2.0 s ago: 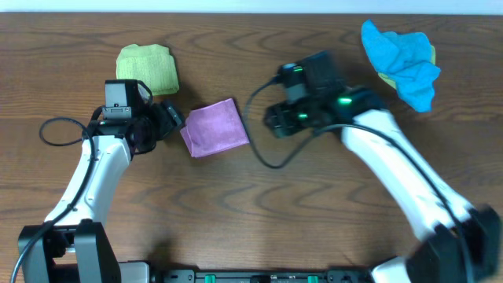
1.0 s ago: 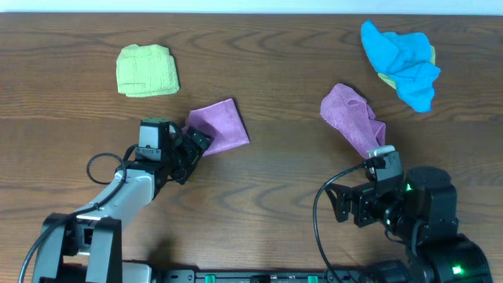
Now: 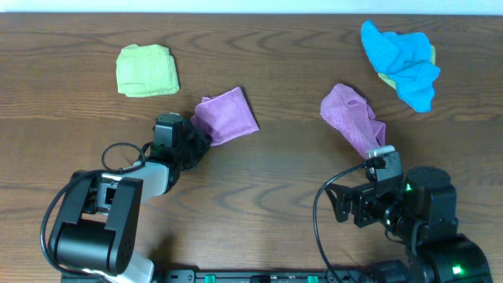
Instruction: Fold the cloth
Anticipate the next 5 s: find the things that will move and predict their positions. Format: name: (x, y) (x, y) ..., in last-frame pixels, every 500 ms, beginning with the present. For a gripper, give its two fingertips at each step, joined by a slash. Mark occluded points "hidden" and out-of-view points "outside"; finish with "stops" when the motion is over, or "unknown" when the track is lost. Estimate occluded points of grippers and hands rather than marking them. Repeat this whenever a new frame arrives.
folded purple cloth: (225, 116) (206, 90) (188, 64) (169, 38) (164, 26) (162, 38) (158, 49) (154, 57) (151, 62) (147, 67) (144, 72)
robot's left gripper: (209, 138)/(210, 137) (221, 96)/(221, 96) (205, 50)/(205, 49) (159, 22)/(159, 22) (152, 8)/(152, 8) (149, 25)/(150, 24) (144, 42)/(144, 42) (133, 58)/(133, 58) (121, 65)/(123, 64) (110, 69)/(126, 63) (100, 74)/(127, 64)

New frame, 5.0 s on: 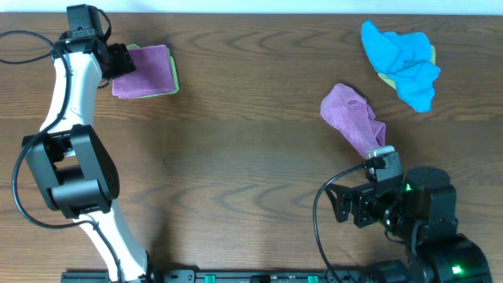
robot's left gripper: (100, 74)/(127, 64) (93, 59)/(123, 47) (138, 53)/(147, 47) (144, 57)/(150, 53) (145, 62)/(151, 58) (129, 47)/(144, 38) (114, 65)/(146, 49) (122, 68)/(154, 52) (110, 85)/(149, 72) (101, 109)/(144, 98) (113, 174)/(155, 169)

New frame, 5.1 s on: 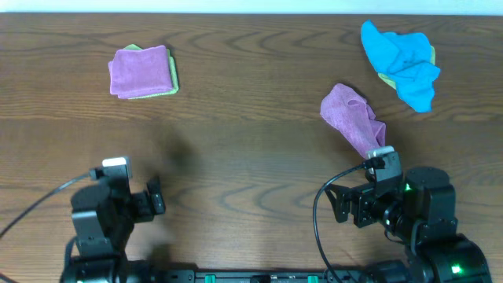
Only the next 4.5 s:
robot's left gripper: (116, 181)/(158, 177) (120, 199)/(159, 194) (126, 203)/(165, 200) stops
robot's right gripper: (325, 186)/(363, 174) (325, 186)/(363, 174) (325, 186)/(363, 174) (325, 186)/(363, 174) (325, 186)/(363, 174) (337, 188)/(378, 176) (343, 195)/(383, 187) (350, 193)/(390, 191) stops

